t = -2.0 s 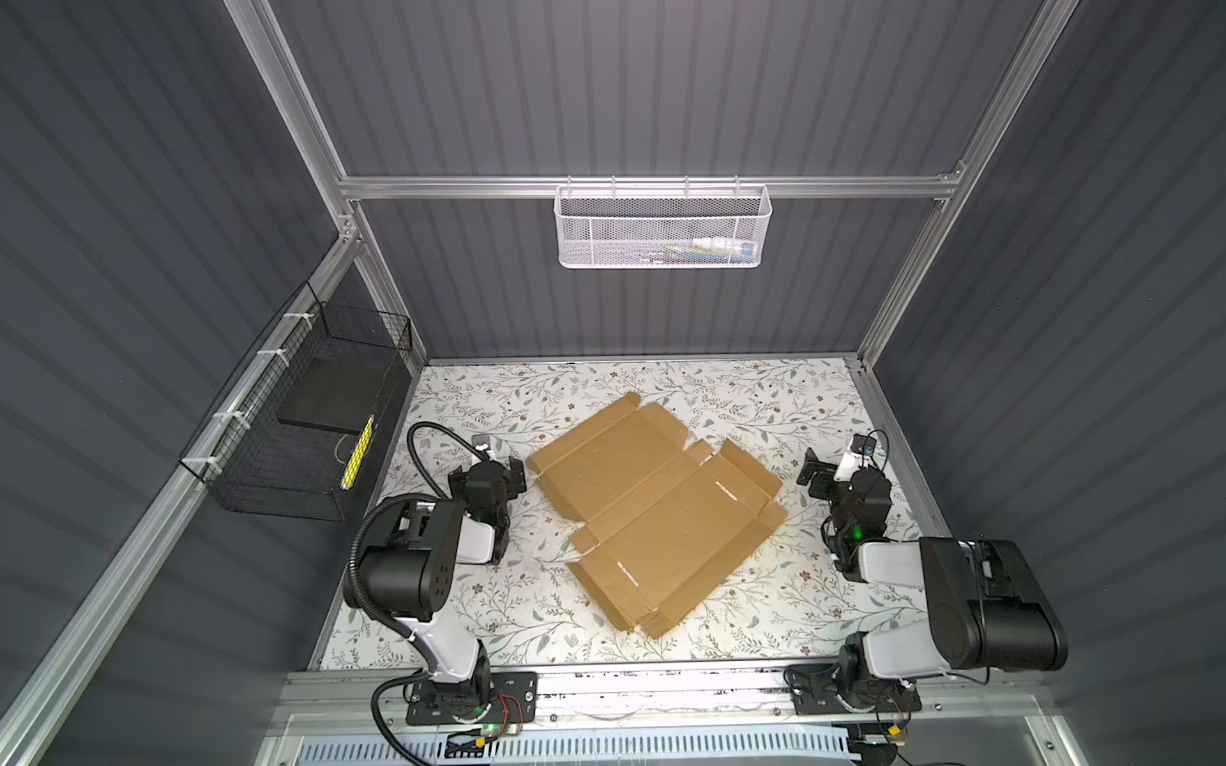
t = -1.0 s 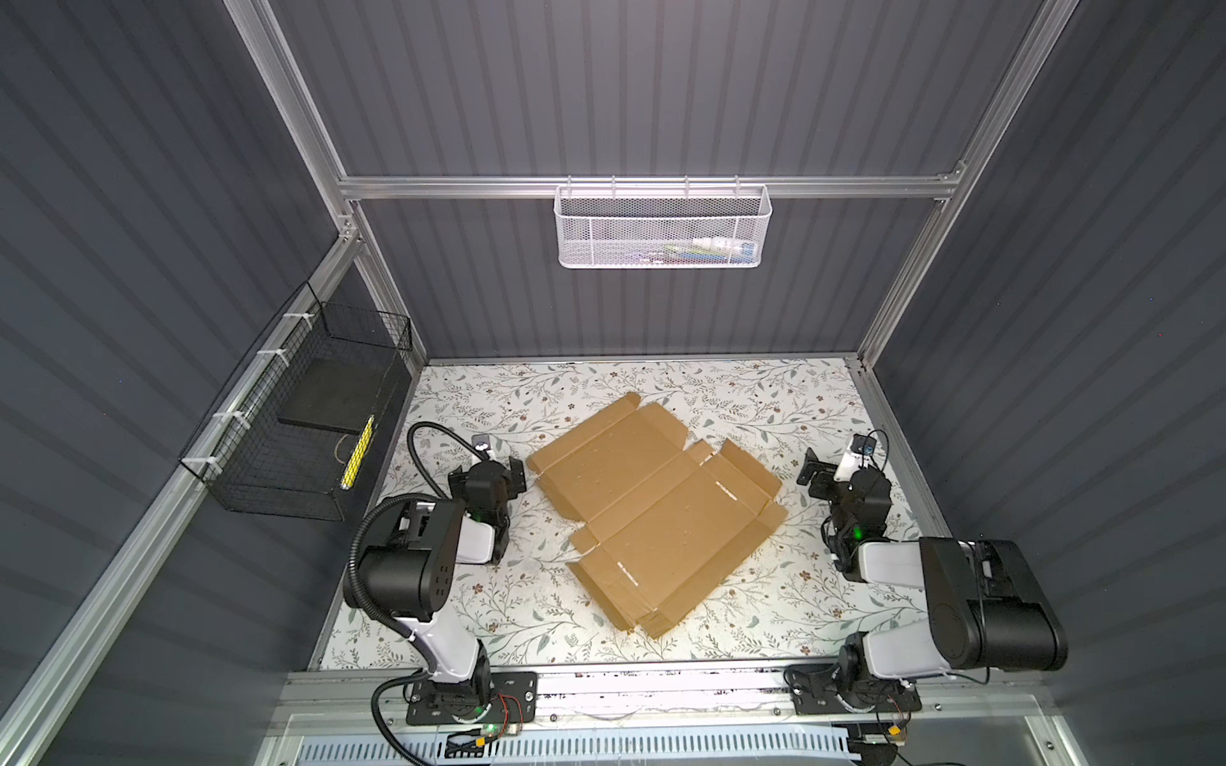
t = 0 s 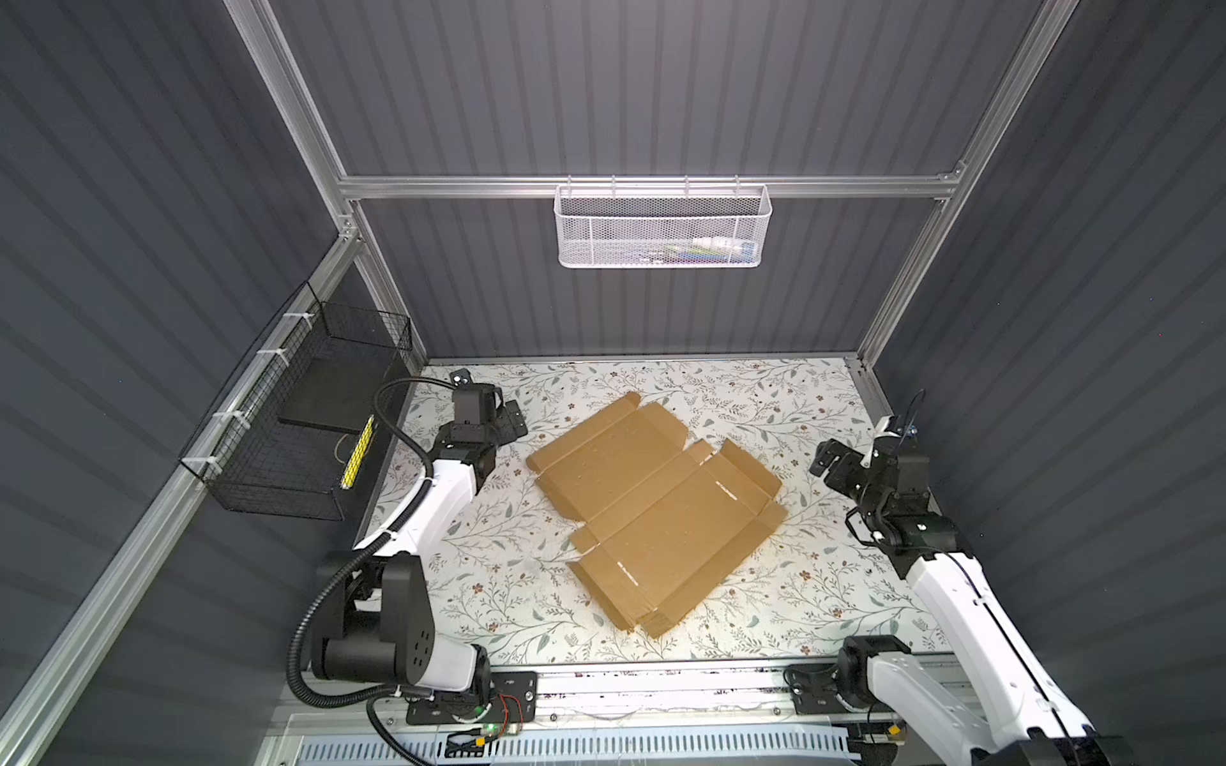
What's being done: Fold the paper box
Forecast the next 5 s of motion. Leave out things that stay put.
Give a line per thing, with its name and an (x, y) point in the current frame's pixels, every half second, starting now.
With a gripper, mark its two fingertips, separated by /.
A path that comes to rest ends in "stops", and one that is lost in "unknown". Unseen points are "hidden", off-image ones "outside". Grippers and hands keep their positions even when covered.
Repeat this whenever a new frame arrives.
brown cardboard box: (655, 507) (655, 507) (655, 507) (655, 507) (655, 507) (654, 505) (650, 493) (647, 479) stops
robot's left gripper: (468, 428)/(513, 412) (551, 436)/(594, 431) (583, 458)/(604, 455) (593, 460)/(599, 459) (595, 463)/(595, 463) (590, 472)/(590, 472) (589, 488)/(590, 488) (591, 485)/(591, 485) (573, 445)/(573, 445) (569, 450)/(569, 450) (564, 467)/(565, 467)
robot's right gripper: (819, 447)/(865, 471) (749, 498)/(766, 504) (703, 528)/(706, 529) (688, 533)/(689, 534) (690, 535)/(692, 535) (693, 523)/(694, 523) (689, 496)/(690, 496) (696, 473)/(698, 474) (700, 483)/(704, 484) (691, 526)/(695, 527) (687, 527)/(691, 528)

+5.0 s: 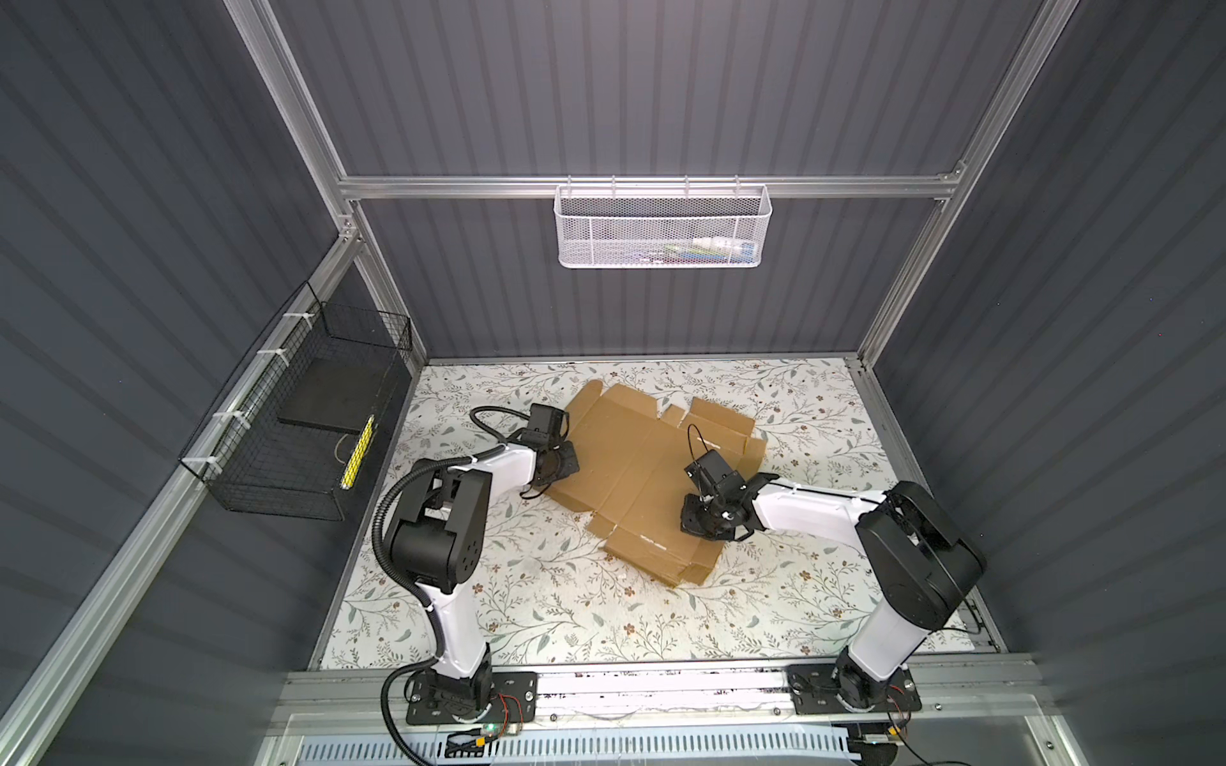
brown cardboard box: (647, 479) (642, 469) (631, 464) (628, 463) (628, 463) (628, 463) (617, 460) (623, 473) stops
robot's left gripper: (564, 467)/(565, 467) (563, 491)/(563, 491) (584, 515)/(584, 515) (577, 466)/(577, 466) (566, 462)/(567, 462) (566, 464)/(567, 464) (565, 481)/(565, 481) (601, 509)/(602, 509) (591, 477)/(591, 477) (550, 483)/(550, 483) (545, 504)/(545, 504)
robot's right gripper: (687, 527)/(691, 528) (692, 503)/(696, 504) (690, 480)/(695, 481) (702, 472)/(711, 474) (709, 501)/(713, 502) (697, 511)/(701, 512) (693, 487)/(696, 488) (695, 460)/(698, 461) (700, 454)/(704, 455) (681, 481)/(686, 482) (665, 478)/(670, 479)

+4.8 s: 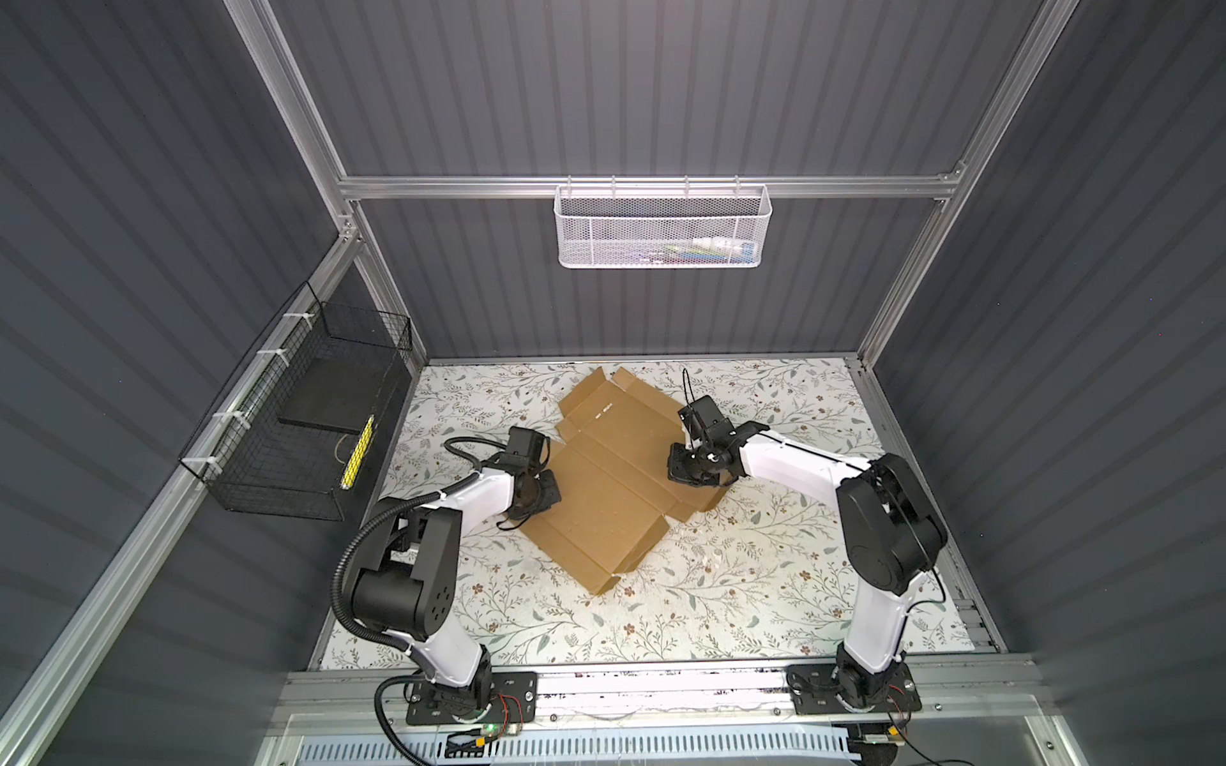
robot's left gripper: (545, 501)/(546, 501) (546, 512)/(546, 512) (577, 531)/(577, 531) (600, 548)/(600, 548) (628, 562)/(628, 562) (614, 518)/(614, 518) (575, 500)/(575, 500) (564, 524)/(565, 524) (562, 534)/(562, 534) (581, 557)/(581, 557) (579, 528)/(579, 528)
robot's right gripper: (669, 475)/(673, 476) (660, 480)/(664, 481) (661, 476)/(666, 477) (658, 470)/(663, 471) (657, 469)/(661, 470) (671, 469)/(677, 470) (665, 515)/(669, 515) (663, 543)/(664, 543) (661, 544)/(662, 544) (667, 533)/(668, 534) (677, 532)/(682, 532)

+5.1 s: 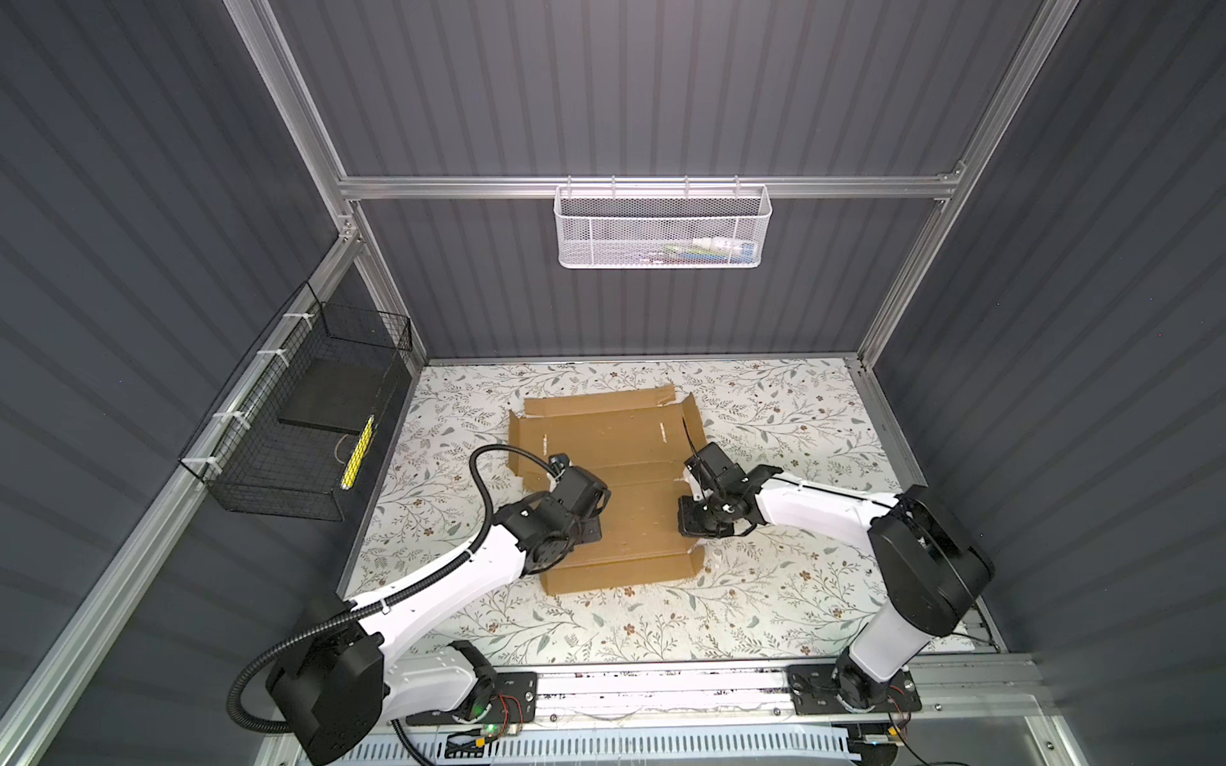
brown cardboard box: (611, 486) (611, 486) (611, 486) (611, 486) (611, 486) (611, 486) (613, 486) (617, 484) (628, 484) (636, 485) (639, 486)
robot's left gripper: (580, 517)/(580, 517) (540, 445)/(545, 444) (511, 440)/(527, 436) (500, 444)/(515, 438) (513, 442)/(522, 438) (518, 437)/(520, 436) (521, 431)/(521, 431) (521, 430)/(521, 430) (533, 431)/(533, 431) (537, 439)/(537, 439) (539, 439)/(539, 439)
robot's right gripper: (679, 529)/(684, 529) (686, 506)/(696, 506) (696, 489)/(711, 490) (697, 476)/(712, 477) (695, 477)/(709, 479) (692, 475)/(707, 478) (680, 467)/(702, 474) (673, 447)/(694, 461) (671, 418)/(686, 443) (661, 393)/(673, 424) (657, 373)/(669, 407)

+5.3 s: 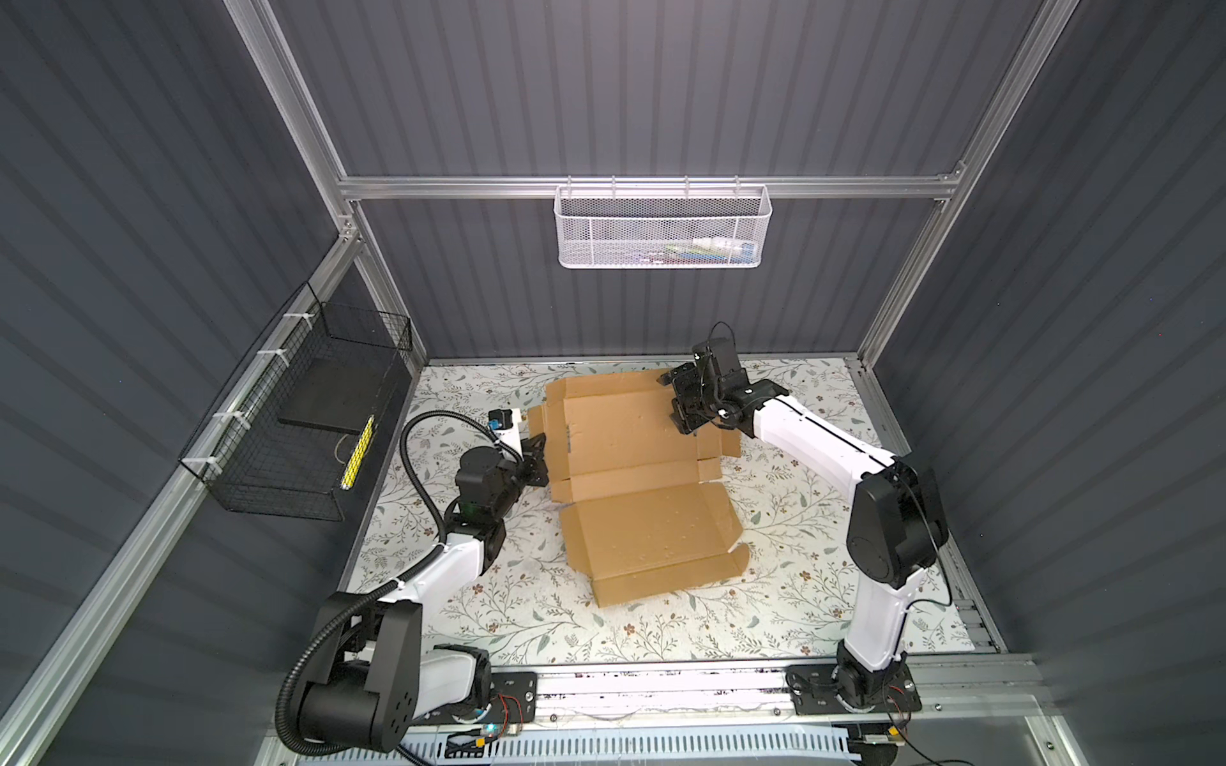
robot's left gripper: (544, 436)/(544, 436) (553, 436)/(553, 436) (554, 434)/(554, 434) (549, 432)/(550, 432) (551, 431)/(551, 431) (554, 431)/(554, 431) (554, 432)/(554, 432) (548, 438)/(552, 438) (531, 446)/(546, 447) (526, 461)/(542, 459) (531, 472)/(548, 471)
robot's right gripper: (658, 380)/(670, 413) (665, 368)/(675, 402) (666, 358)/(675, 391) (664, 369)/(670, 395) (664, 377)/(669, 397) (662, 378)/(664, 390) (661, 380)/(662, 386) (657, 382)/(658, 386) (657, 386)/(657, 388) (654, 400)/(654, 402) (644, 399)/(644, 401)

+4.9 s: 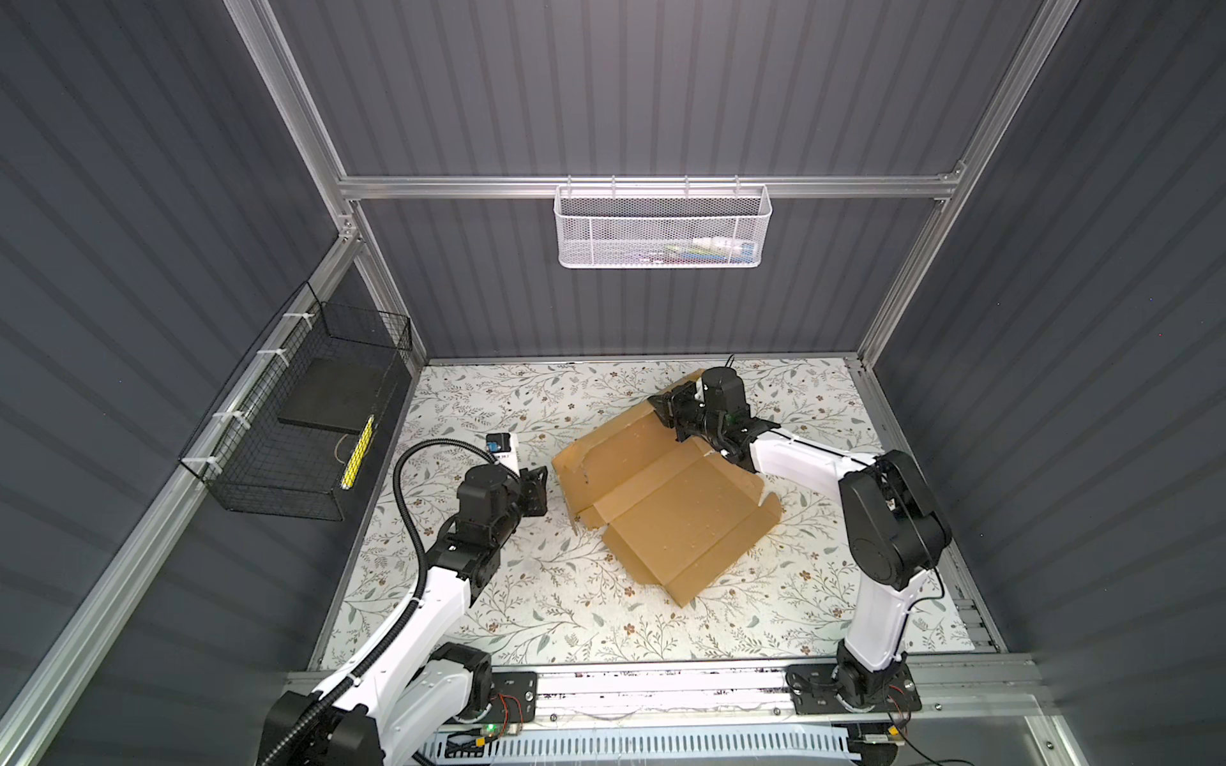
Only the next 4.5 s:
robot's left gripper: (529, 471)/(546, 470) (539, 483)/(555, 482) (543, 483)/(558, 482) (542, 491)/(555, 491) (528, 516)/(542, 514) (541, 520)/(554, 519) (553, 519)/(563, 519) (565, 522)/(575, 522) (573, 521)/(582, 522) (562, 514)/(574, 515)

